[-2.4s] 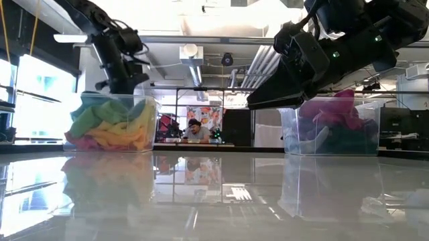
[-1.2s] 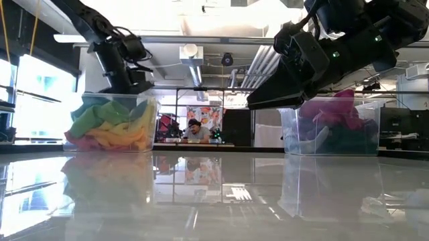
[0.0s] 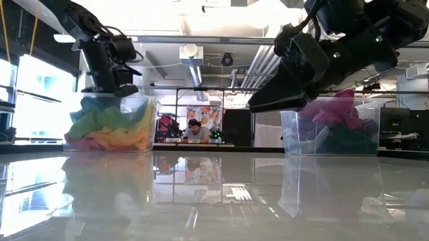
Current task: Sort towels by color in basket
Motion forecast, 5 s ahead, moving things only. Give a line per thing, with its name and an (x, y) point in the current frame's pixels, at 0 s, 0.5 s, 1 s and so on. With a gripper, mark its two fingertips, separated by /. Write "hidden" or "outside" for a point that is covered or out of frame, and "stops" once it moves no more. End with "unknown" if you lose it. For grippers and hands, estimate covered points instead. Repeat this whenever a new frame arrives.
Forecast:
robot's left gripper: (117, 119)/(117, 119) (132, 74)/(132, 74) (159, 44)/(159, 44) (164, 35)/(164, 35) (155, 37)/(155, 37) (155, 37)/(155, 37) (137, 46)/(137, 46) (124, 41)/(124, 41) (112, 40)/(112, 40) (105, 31)/(105, 31) (107, 49)/(107, 49)
robot's right gripper: (249, 104)/(251, 110) (288, 54)/(283, 64) (333, 23)/(322, 36) (357, 43)/(342, 53) (362, 61)/(360, 62) (355, 52)/(355, 52) (348, 55)/(348, 55) stops

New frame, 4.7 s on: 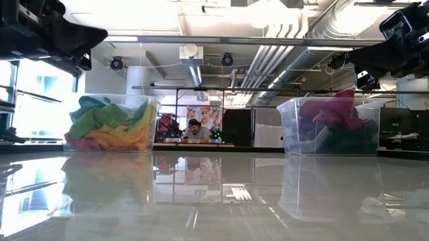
robot's left gripper: (107, 33)/(107, 33) (104, 66)/(104, 66) stops

